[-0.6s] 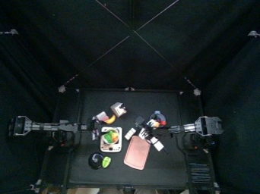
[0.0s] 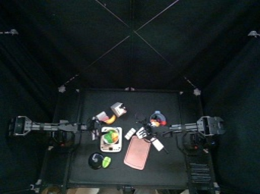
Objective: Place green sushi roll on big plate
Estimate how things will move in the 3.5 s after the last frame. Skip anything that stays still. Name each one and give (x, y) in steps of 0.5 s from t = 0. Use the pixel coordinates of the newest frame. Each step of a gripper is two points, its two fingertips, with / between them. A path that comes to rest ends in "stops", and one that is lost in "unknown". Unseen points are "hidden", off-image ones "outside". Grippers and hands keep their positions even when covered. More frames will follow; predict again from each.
dark green sushi roll: (141, 131) (140, 136) (139, 141) stops
robot's right gripper: (137, 134)/(143, 130) (136, 144)/(143, 142) (135, 145)/(142, 144) (135, 146)/(142, 145) (135, 146)/(142, 145) (134, 146)/(142, 145) (133, 146)/(141, 145) (135, 145)/(143, 144)

